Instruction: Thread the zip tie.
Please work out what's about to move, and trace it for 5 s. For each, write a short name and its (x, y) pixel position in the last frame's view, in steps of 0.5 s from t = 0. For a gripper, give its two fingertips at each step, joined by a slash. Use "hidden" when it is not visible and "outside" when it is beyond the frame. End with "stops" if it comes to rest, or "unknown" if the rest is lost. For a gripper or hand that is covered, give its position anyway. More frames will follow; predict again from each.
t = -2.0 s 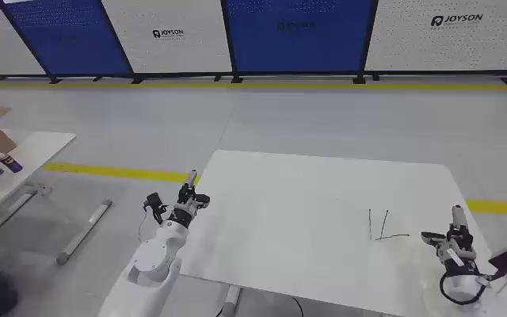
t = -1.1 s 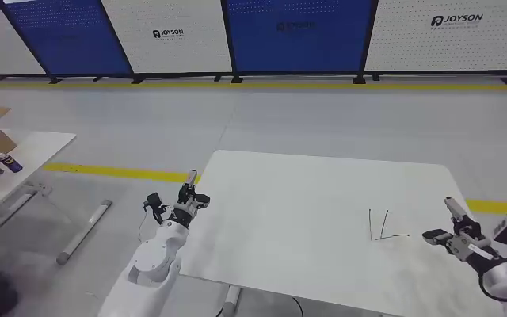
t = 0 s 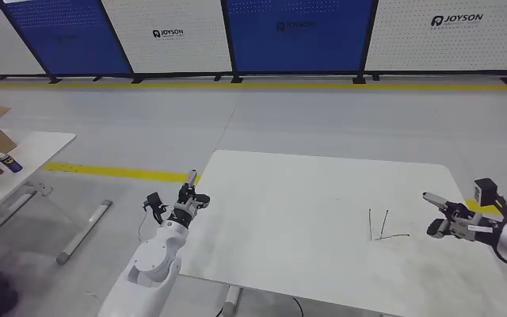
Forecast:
robot's right gripper: (425, 195)/(429, 228) (427, 208)/(432, 241) (416, 212)/(427, 242) (404, 219)/(423, 243) (400, 223)/(411, 242) (401, 222)/(411, 243) (400, 222)/(411, 244) (399, 226)/(406, 239) (401, 230)/(405, 239) (400, 228)/(405, 239) (401, 224)/(407, 236)

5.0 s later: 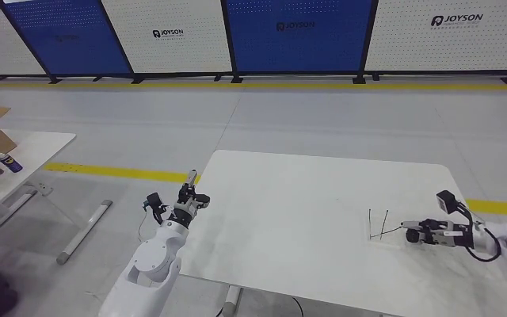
black zip tie: (387, 232) (387, 232) (387, 232) (387, 232) (387, 228) (395, 227) (403, 221) (392, 219) (368, 212) (356, 212) (355, 212)
robot's left gripper: (204, 196)/(193, 169) (204, 196)/(193, 169) (204, 196)/(193, 169) (204, 196)/(193, 169) (204, 196)/(193, 169) (204, 196)/(193, 169) (204, 196)/(193, 169) (204, 196)/(193, 169) (204, 196)/(193, 169) (206, 192)/(196, 165) (228, 182)/(223, 156)
robot's right gripper: (401, 224)/(407, 236) (399, 225)/(403, 232) (398, 225)/(402, 231) (398, 226)/(400, 229) (401, 227)/(401, 228) (409, 228)/(409, 229) (418, 222)/(419, 223) (408, 225)/(408, 225) (373, 210)/(373, 210) stops

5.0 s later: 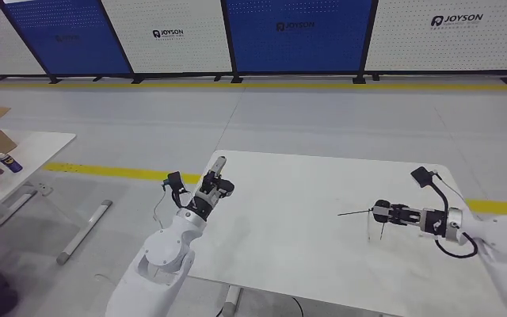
black zip tie: (356, 212) (338, 204) (324, 198) (311, 194) (306, 195) (300, 198) (294, 201) (290, 203) (290, 203) (289, 202) (288, 198)
robot's left gripper: (228, 182)/(223, 156) (248, 191)/(250, 166) (256, 197)/(262, 172) (273, 208)/(279, 178) (281, 208)/(285, 174) (290, 215)/(291, 178) (292, 213)/(288, 173) (294, 213)/(288, 172) (294, 213)/(289, 173) (295, 216)/(286, 176) (297, 195)/(297, 194)
robot's right gripper: (371, 210)/(371, 210) (353, 196)/(353, 196) (343, 194)/(343, 193) (327, 192)/(327, 192) (318, 192)/(319, 191) (308, 198)/(308, 198) (303, 200)/(303, 199) stops

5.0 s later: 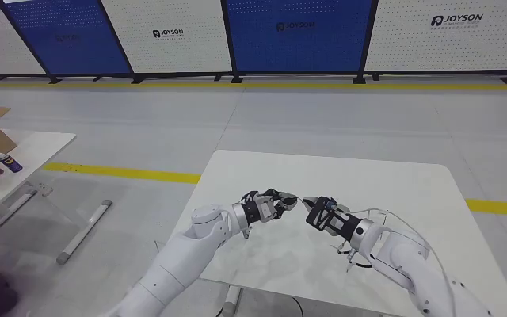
black zip tie: (288, 198) (286, 194) (283, 195) (283, 195) (282, 194) (285, 195) (287, 197) (291, 203) (293, 205) stops
robot's left gripper: (297, 195)/(297, 194) (294, 192)/(294, 192) (287, 194)/(287, 193) (284, 190)/(284, 190) (284, 192)/(284, 191) (288, 194)/(288, 194) (289, 195)/(289, 194) (294, 200)/(294, 200) (297, 204)/(297, 204) stops
robot's right gripper: (302, 201)/(303, 201) (301, 204)/(305, 199) (309, 217)/(340, 187) (308, 218)/(331, 201) (311, 218)/(326, 212) (308, 216)/(318, 215) (309, 213)/(315, 215) (307, 214)/(307, 214) stops

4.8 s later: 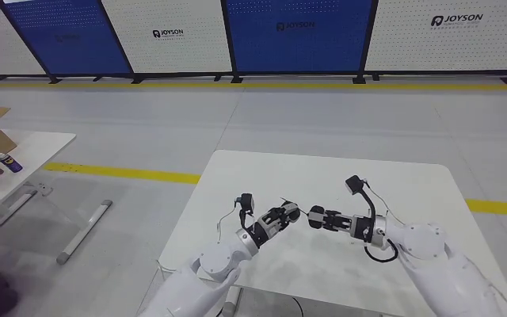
black zip tie: (295, 206) (296, 208) (298, 210) (299, 208) (300, 208) (299, 207) (298, 207) (298, 207) (298, 206) (293, 202) (288, 198)
robot's left gripper: (297, 203)/(297, 203) (297, 218)/(300, 202) (301, 219)/(300, 200) (302, 208)/(302, 208) (304, 210)/(303, 205) (303, 209)/(303, 209) (304, 212)/(304, 207) (304, 208)/(304, 208) (303, 209)/(302, 202) (302, 205)/(302, 205) (291, 196)/(291, 195)
robot's right gripper: (307, 216)/(307, 216) (312, 220)/(312, 220) (309, 220)/(309, 220) (309, 219)/(309, 219) (313, 214)/(313, 214) (308, 218)/(308, 218) (308, 219)/(308, 219) (307, 219)/(307, 220) (308, 220)/(308, 220) (308, 219)/(308, 219) (324, 207)/(323, 213)

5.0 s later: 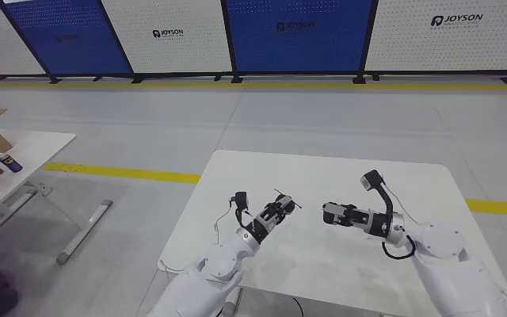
black zip tie: (288, 198) (278, 194) (266, 194) (266, 190) (263, 189) (260, 187) (269, 191) (278, 195) (284, 197) stops
robot's left gripper: (291, 196)/(291, 195) (288, 195)/(288, 195) (269, 191)/(269, 191) (269, 188)/(269, 188) (251, 182)/(251, 182) (263, 184)/(263, 184) (273, 194)/(273, 194) (282, 194)/(282, 194) (286, 195)/(286, 195) stops
robot's right gripper: (324, 207)/(323, 213) (335, 206)/(329, 212) (335, 206)/(329, 212) (335, 206)/(329, 212) (335, 206)/(329, 212) (335, 206)/(329, 212) (335, 206)/(329, 212) (335, 206)/(329, 212) (344, 201)/(347, 208) (367, 204)/(388, 209) (366, 202)/(400, 215)

